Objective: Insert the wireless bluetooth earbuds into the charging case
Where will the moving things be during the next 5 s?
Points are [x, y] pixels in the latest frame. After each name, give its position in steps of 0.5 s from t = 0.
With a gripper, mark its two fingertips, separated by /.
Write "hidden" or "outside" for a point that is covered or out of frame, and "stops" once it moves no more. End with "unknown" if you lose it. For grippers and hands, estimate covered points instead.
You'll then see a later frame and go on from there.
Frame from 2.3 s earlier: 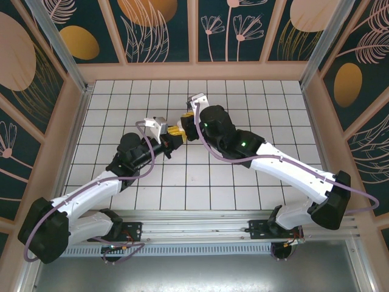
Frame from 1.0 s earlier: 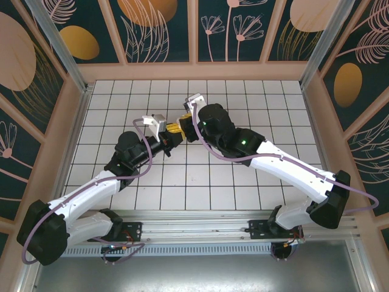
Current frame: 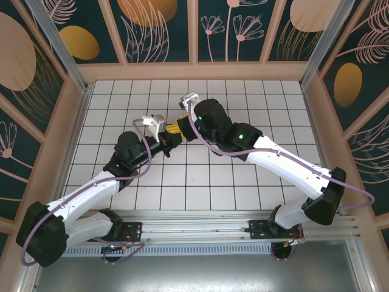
white charging case: hidden hidden [179, 122] [182, 125] [187, 130] [190, 135] [190, 137] stops
robot's left gripper: [183, 128]/[184, 129] [183, 127]/[184, 129] [183, 126]/[184, 128] [183, 126]/[185, 128] [187, 133]/[188, 136] [190, 137]/[191, 140] [190, 139]/[191, 142] [190, 140]/[191, 142] [190, 140]/[191, 142] [191, 141]/[192, 143] [190, 144]/[191, 146]
robot's right gripper: [180, 120]/[183, 118] [180, 122]/[184, 119] [178, 116]/[186, 112] [179, 115]/[186, 111] [187, 112]/[192, 109] [190, 127]/[192, 125] [190, 133]/[193, 130] [191, 130]/[194, 128] [188, 135]/[191, 132] [187, 137]/[191, 135] [186, 141]/[191, 137]

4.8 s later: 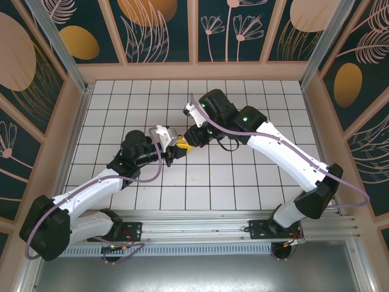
robot's right gripper: [187, 138]/[191, 136] [185, 142]/[191, 138] [186, 143]/[190, 140] [186, 143]/[189, 141] [187, 141]/[187, 141] [200, 135]/[200, 135] [191, 136]/[194, 133] [185, 141]/[189, 137] [180, 140]/[186, 135] [184, 136]/[185, 135] [196, 127]/[196, 127]

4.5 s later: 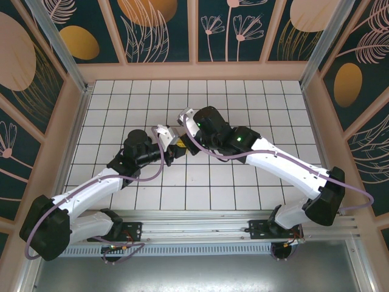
robot's left gripper: [188, 141]/[190, 143] [188, 140]/[189, 142] [182, 141]/[183, 143] [180, 142]/[182, 144] [180, 143]/[182, 145] [180, 143]/[182, 145] [180, 143]/[182, 145] [180, 144]/[181, 146] [180, 143]/[181, 145] [180, 144]/[182, 146] [183, 145]/[184, 147]
robot's right gripper: [184, 136]/[185, 135] [196, 127]/[196, 127] [224, 130]/[224, 130] [231, 150]/[231, 150] [227, 150]/[229, 151] [226, 147]/[231, 150] [223, 144]/[224, 144] [225, 151]/[225, 151] [228, 157]/[228, 157] [225, 152]/[232, 155] [221, 151]/[227, 153]

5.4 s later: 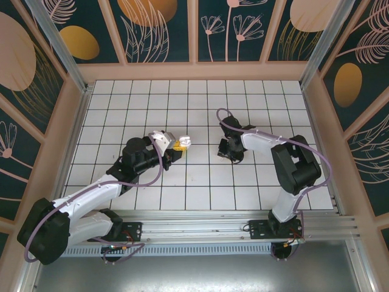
white charging case: [185, 142] [185, 142] [184, 142] [184, 143] [185, 145] [188, 150] [191, 149] [192, 150] hidden hidden hidden
white earbud: [183, 142] [183, 142] [182, 142] [182, 144] [184, 146] [186, 150] [189, 150] hidden hidden hidden hidden
white earbud: [222, 158] [221, 158] [218, 155] [214, 148] [207, 142] [201, 142] hidden hidden hidden hidden hidden
robot's left gripper: [183, 145]/[184, 147] [183, 145]/[184, 147] [182, 145]/[184, 147] [182, 146]/[183, 148] [184, 149]/[185, 151] [186, 153]/[187, 155] [189, 152]/[190, 154] stops
robot's right gripper: [222, 155]/[228, 157] [221, 155]/[226, 157] [220, 153]/[222, 153] [216, 144]/[217, 144] [210, 134]/[210, 134] [202, 129]/[203, 129] [194, 130]/[194, 130] [189, 137]/[190, 137] [189, 143]/[190, 142] stops

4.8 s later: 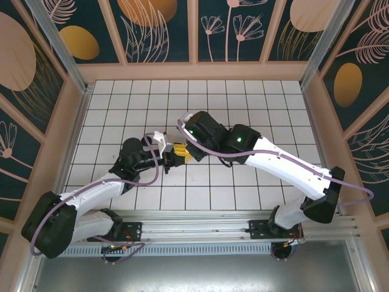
robot's right gripper: [192, 141]/[193, 141] [189, 143]/[189, 143] [190, 143]/[191, 143] [191, 147]/[191, 147] [187, 151]/[194, 142] [205, 126]/[213, 123] [196, 139]/[198, 138] [196, 146]/[198, 145] [192, 138]/[194, 138] [186, 144]/[188, 144] [213, 129]/[218, 129]

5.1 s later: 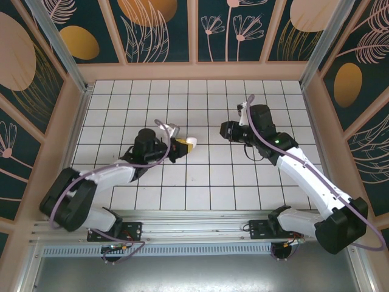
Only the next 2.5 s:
robot's left gripper: [189, 144]/[190, 145] [186, 148]/[189, 149] [171, 132]/[184, 136] [125, 127]/[146, 128] [103, 138]/[125, 135] [104, 134]/[126, 131]
robot's right gripper: [221, 128]/[227, 129] [244, 131]/[261, 136] [268, 137]/[289, 145] [270, 133]/[291, 139] [267, 132]/[287, 137] [267, 132]/[287, 137]

